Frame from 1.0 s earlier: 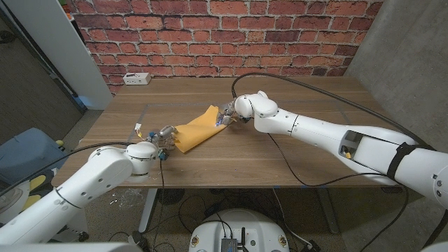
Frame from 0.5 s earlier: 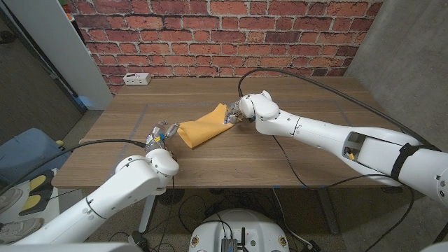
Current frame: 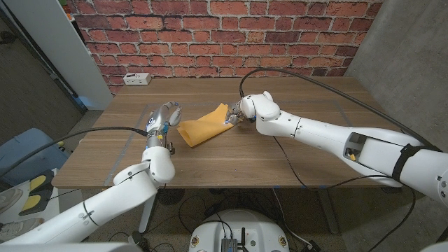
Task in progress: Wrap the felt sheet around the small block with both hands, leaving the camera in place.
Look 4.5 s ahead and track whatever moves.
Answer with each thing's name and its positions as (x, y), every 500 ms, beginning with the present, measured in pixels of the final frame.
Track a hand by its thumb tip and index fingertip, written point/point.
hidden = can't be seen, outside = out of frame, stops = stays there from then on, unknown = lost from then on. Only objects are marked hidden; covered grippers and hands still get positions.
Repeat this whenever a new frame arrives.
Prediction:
orange felt sheet: (206, 126) (205, 126) (206, 126) (206, 127) (207, 129) (208, 130) (208, 130) (208, 128) (209, 130) (216, 136)
left robot hand: (179, 109)/(178, 105) (195, 106)/(188, 105) (198, 117)/(189, 118) (197, 125)/(188, 126) (196, 128)/(187, 129) (195, 130)/(187, 131) (195, 129)/(187, 130) (195, 124)/(188, 124) (192, 113)/(189, 111) (183, 105)/(185, 99)
right robot hand: (225, 122)/(228, 113) (225, 122)/(228, 113) (225, 122)/(229, 113) (225, 124)/(229, 114) (225, 125)/(228, 115) (226, 126)/(229, 116) (226, 125)/(229, 116) (226, 119)/(226, 112) (226, 107)/(224, 100) (231, 94)/(229, 86)

